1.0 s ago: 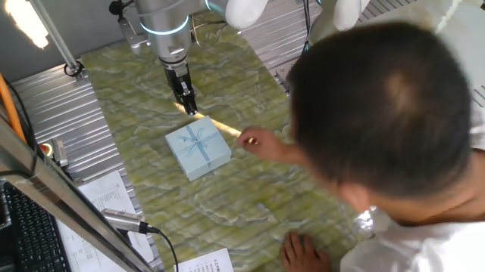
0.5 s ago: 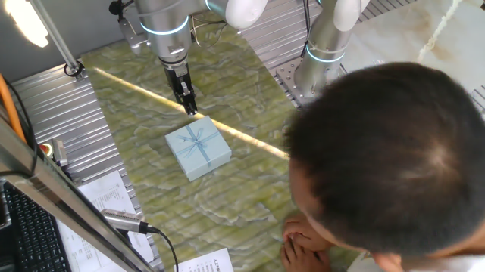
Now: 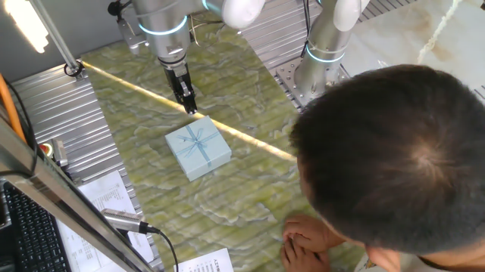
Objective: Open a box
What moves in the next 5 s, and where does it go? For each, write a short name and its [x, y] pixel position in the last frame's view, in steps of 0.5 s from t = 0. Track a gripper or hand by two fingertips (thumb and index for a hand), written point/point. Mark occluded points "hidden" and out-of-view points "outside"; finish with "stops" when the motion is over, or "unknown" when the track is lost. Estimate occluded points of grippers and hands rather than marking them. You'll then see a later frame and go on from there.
light blue box lid with ribbon bow: [198, 145] [198, 145] [198, 145] [198, 145] [198, 145] [198, 145] [198, 144] [197, 142] [196, 141] [196, 138] [199, 132]
black robot gripper: [189, 114]/[196, 112] [186, 111]/[192, 109] [183, 111]/[190, 108] [180, 114]/[187, 111] [180, 115]/[187, 113] [180, 116]/[187, 113] stops
human hand on the right: [291, 237]/[283, 234] [236, 167]/[228, 157] [210, 141]/[204, 128] [202, 147]/[199, 132] [200, 144]/[195, 135] [202, 142]/[197, 137] [201, 141]/[197, 135] [200, 141]/[196, 134] [199, 139]/[195, 133] [199, 136]/[196, 130] [202, 128]/[199, 122]

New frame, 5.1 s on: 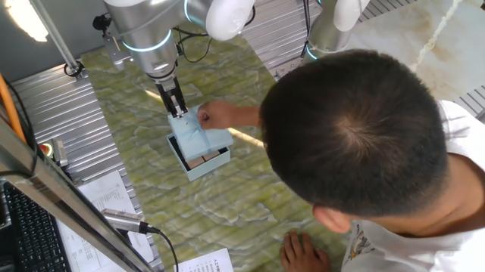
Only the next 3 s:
light blue box lid with ribbon bow: [199, 131] [200, 122] [197, 117] [193, 113] [192, 117] stops
black robot gripper: [176, 118]/[184, 115] [177, 122]/[184, 119] [178, 127]/[185, 124] stops
human hand on the left: [318, 250]/[305, 233] [318, 250]/[305, 233] [318, 250]/[305, 233] [318, 250]/[305, 233] [318, 250]/[305, 233] [318, 250]/[305, 233] [324, 268]/[314, 254]
human hand on the right: [203, 127]/[200, 120] [202, 118]/[199, 112] [199, 111]/[195, 105] [195, 106]/[191, 100] [243, 119]/[235, 107] [358, 247]/[353, 242] [358, 246]/[353, 247]

